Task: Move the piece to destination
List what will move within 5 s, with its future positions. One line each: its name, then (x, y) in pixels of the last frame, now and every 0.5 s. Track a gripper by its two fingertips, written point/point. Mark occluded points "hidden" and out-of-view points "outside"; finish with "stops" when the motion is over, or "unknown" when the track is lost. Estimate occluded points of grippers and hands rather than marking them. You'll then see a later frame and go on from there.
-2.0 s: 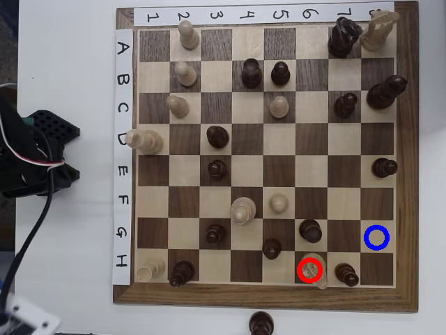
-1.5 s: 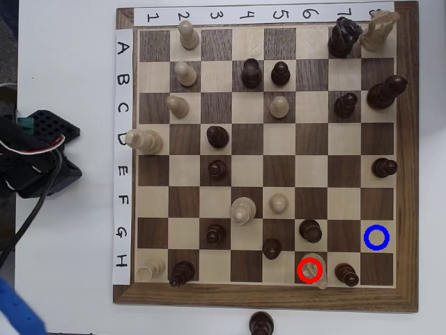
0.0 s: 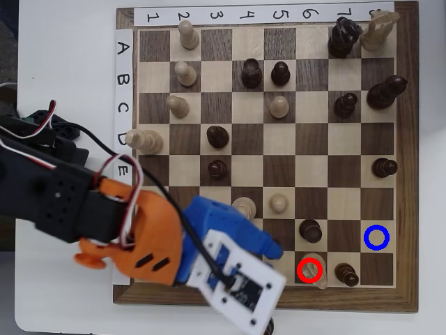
gripper: (289, 254)/(284, 262) (313, 252)/(306, 267) (314, 250)/(298, 280) (334, 268)/(314, 303) (337, 271)/(316, 308) (332, 266)/(312, 301) (333, 265)/(313, 299) (334, 265)/(314, 299) (336, 264)/(318, 295) (336, 264)/(320, 292) (335, 263)/(324, 282)

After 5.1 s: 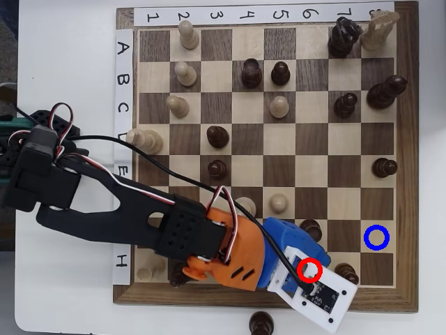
light wooden chess knight: (314, 270) (314, 270) (314, 270) (314, 270) hidden hidden hidden (329, 304) hidden hidden hidden
gripper: (335, 263)/(325, 281) (338, 265)/(332, 275) (336, 264)/(330, 274) (334, 269)/(328, 279) (329, 277)/(323, 287) (332, 279)/(325, 289) (343, 292)/(336, 303) (349, 300)/(341, 313) (386, 254)/(379, 269) (407, 220)/(402, 236) (414, 218)/(409, 233)

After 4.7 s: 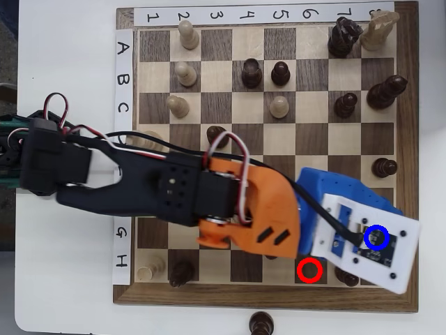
gripper: (411, 219)/(406, 234) (416, 219)/(411, 233) (408, 231)/(403, 244) (411, 239)/(406, 252) (410, 238)/(405, 251) (406, 236)/(401, 249) (404, 235)/(399, 247) (400, 234)/(395, 248) (400, 234)/(387, 272) (401, 231)/(387, 273) (398, 217)/(384, 265)

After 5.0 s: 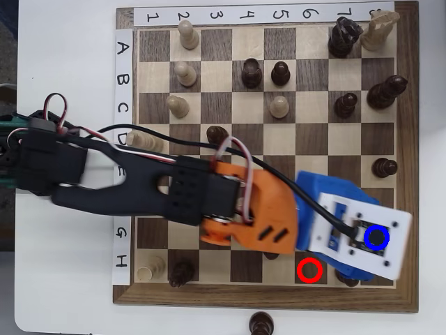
gripper: (398, 217)/(384, 265) (331, 203)/(319, 255) (190, 300)/(180, 319) outside outside (17, 292)/(17, 292) (27, 274)/(27, 274) (37, 263)/(37, 263) (36, 266)/(36, 266) stops

